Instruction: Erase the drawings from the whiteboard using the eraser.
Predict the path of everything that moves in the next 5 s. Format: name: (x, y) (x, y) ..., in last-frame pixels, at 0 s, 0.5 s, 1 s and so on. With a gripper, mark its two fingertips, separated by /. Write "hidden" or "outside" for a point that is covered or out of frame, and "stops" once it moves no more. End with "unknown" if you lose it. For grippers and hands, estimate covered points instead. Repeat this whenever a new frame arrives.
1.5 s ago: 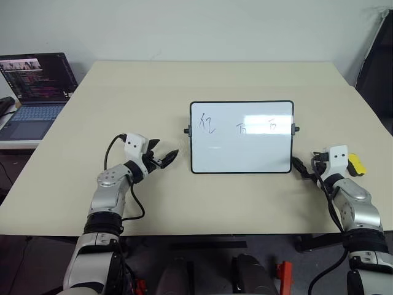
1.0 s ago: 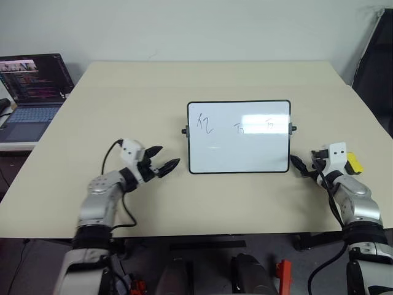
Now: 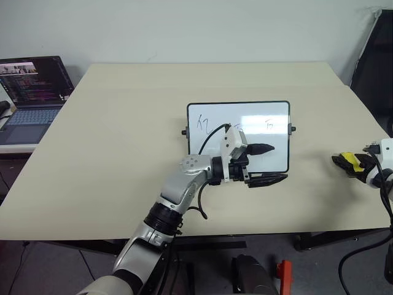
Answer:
yellow and black eraser: (354, 164) (352, 163) (351, 162) (349, 160) (286, 132) (222, 104) (208, 107) (207, 110) (215, 106) (210, 126) (209, 122)
left gripper: (274, 148)/(288, 176) (273, 151)/(286, 179) (272, 154)/(285, 181) (271, 156)/(284, 184) (216, 147)/(231, 171) (161, 138)/(179, 158) (163, 139)/(180, 161) (164, 138)/(181, 162) (162, 137)/(180, 161) (163, 135)/(179, 159) (162, 133)/(179, 157)
right gripper: (332, 157)/(354, 154) (334, 156)/(353, 154) (336, 156)/(352, 154) (338, 155)/(351, 153) (273, 130)/(286, 125) (207, 106)/(221, 98) (197, 109)/(208, 101) (198, 114)/(208, 104) (206, 110)/(216, 101) (202, 130)/(211, 120) (200, 125)/(210, 116)

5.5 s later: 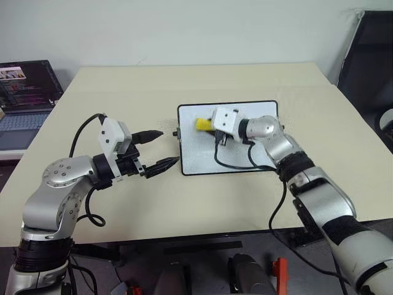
yellow and black eraser: (208, 125) (268, 109) (298, 130) (287, 113) (290, 133) (289, 141) (273, 117) (236, 117) (242, 129) (247, 124) (237, 154)
left gripper: (163, 133)/(180, 157) (163, 124)/(179, 151) (170, 125)/(184, 152) (176, 117)/(189, 145) (178, 120)/(192, 148) (180, 122)/(193, 151) (184, 127)/(196, 154) (187, 133)/(200, 161) stops
right gripper: (198, 129)/(208, 119) (251, 112)/(266, 101) (281, 135)/(298, 124) (269, 116)/(287, 107) (273, 137)/(290, 127) (271, 144)/(289, 134) (255, 119)/(273, 112) (223, 118)/(237, 112) (230, 130)/(244, 124) (237, 125)/(250, 119) (226, 155)/(239, 149)

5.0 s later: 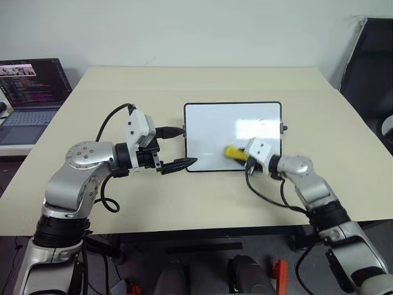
yellow and black eraser: (237, 154) (257, 135) (326, 132) (321, 137) (323, 139) (290, 110) (279, 113) (242, 155) (275, 123) (285, 136) (360, 143)
left gripper: (185, 131)/(198, 159) (187, 124)/(199, 152) (184, 114)/(196, 143) (184, 114)/(196, 143) (184, 114)/(196, 143) (189, 118)/(201, 147) (194, 125)/(204, 154) (192, 124)/(203, 153) (194, 123)/(205, 153) (202, 125)/(212, 154) (214, 133)/(224, 160)
right gripper: (226, 155)/(239, 149) (242, 137)/(257, 130) (307, 133)/(325, 125) (303, 138)/(321, 131) (304, 141)/(323, 134) (275, 108)/(292, 104) (268, 109)/(283, 109) (230, 155)/(244, 151) (266, 120)/(279, 119) (273, 132)/(288, 132) (345, 139)/(359, 136)

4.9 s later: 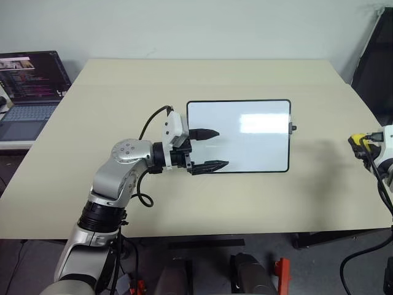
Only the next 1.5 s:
yellow and black eraser: (360, 143) hidden hidden (355, 165)
left gripper: (219, 133)/(229, 162) (192, 129)/(206, 152) (164, 125)/(183, 142) (141, 125)/(163, 136)
right gripper: (349, 140)/(362, 136) (330, 139)/(347, 136) (312, 139)/(332, 135) (295, 139)/(318, 134)

